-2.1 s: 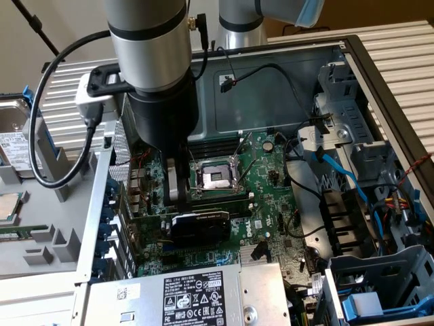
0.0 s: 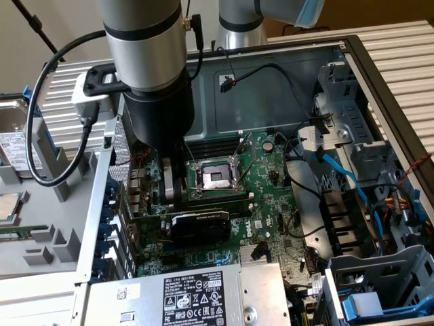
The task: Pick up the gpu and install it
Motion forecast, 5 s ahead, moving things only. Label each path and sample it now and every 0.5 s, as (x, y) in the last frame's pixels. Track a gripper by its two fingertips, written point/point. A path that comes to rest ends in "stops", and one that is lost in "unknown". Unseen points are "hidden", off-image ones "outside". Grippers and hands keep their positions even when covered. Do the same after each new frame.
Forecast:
black robot gripper: (180, 210)/(180, 194) (179, 210)/(178, 194) (177, 210)/(176, 194) (176, 210)/(175, 194) (174, 211)/(174, 195) (171, 211)/(171, 196) (170, 211)/(170, 196) (169, 211)/(169, 197) (167, 211)/(167, 198) stops

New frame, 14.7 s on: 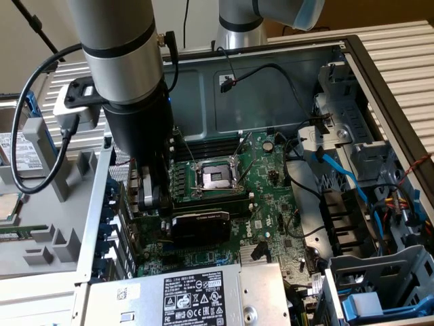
black robot gripper: (164, 216)/(164, 204) (165, 214)/(165, 202) (167, 212)/(167, 200) (168, 209)/(168, 198) (169, 205)/(169, 194) (172, 202)/(172, 191) (175, 200)/(175, 189) (177, 200)/(177, 189) stops

